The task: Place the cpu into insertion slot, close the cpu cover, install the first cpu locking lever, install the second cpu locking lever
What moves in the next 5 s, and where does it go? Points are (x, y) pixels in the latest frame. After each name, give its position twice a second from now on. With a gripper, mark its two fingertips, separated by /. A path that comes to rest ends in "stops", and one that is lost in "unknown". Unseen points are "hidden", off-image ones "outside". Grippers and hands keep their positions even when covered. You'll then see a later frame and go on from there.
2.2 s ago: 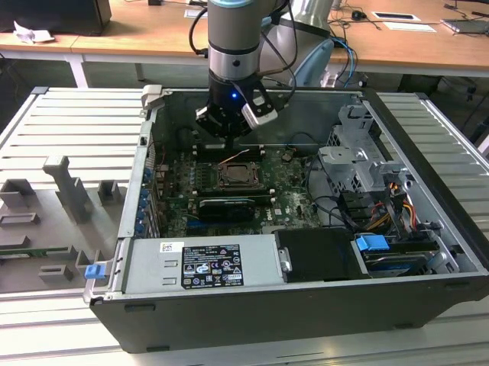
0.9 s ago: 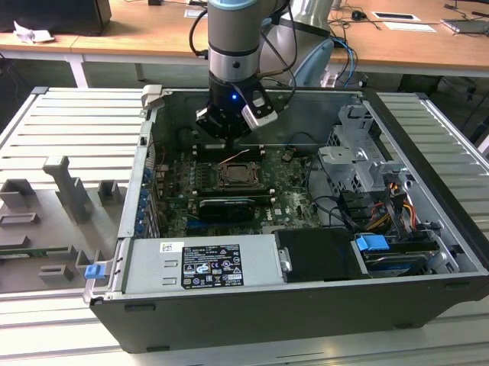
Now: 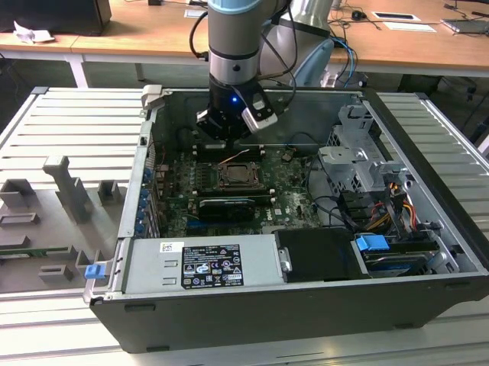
gripper: (228, 155)/(228, 155) (229, 156)/(229, 156) (230, 159)/(230, 159) (233, 159)/(232, 159) (232, 159)/(232, 159) (236, 157)/(236, 157) (239, 158)/(238, 158) (241, 159)/(241, 159) (242, 161)/(242, 161) stops

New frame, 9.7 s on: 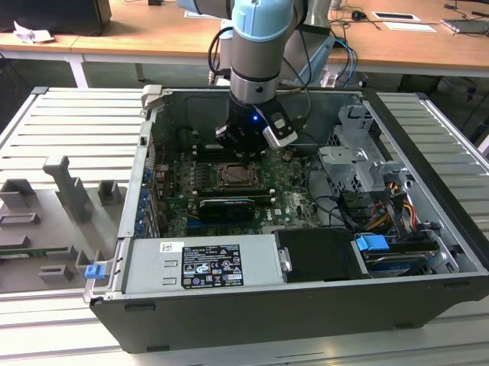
gripper: (244, 167)/(244, 167) (244, 164)/(244, 164) (245, 168)/(245, 168) (245, 167)/(245, 167) (246, 161)/(246, 161) (247, 168)/(247, 168) (248, 177)/(248, 177) (248, 179)/(248, 179) (241, 182)/(240, 182) (233, 186)/(232, 186) (229, 190)/(229, 190)

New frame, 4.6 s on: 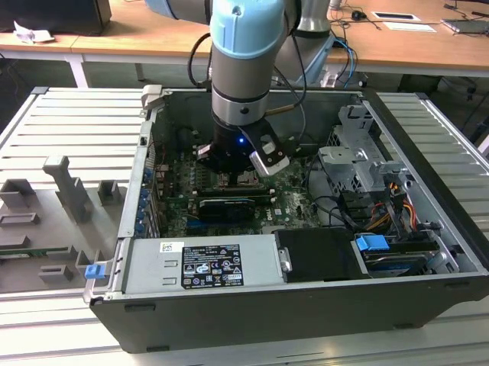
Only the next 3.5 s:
gripper: (232, 187)/(232, 187) (229, 190)/(228, 190) (223, 190)/(223, 190) (218, 188)/(218, 188) (218, 190)/(218, 190) (217, 191)/(217, 191) (217, 188)/(217, 188) (217, 185)/(217, 185)

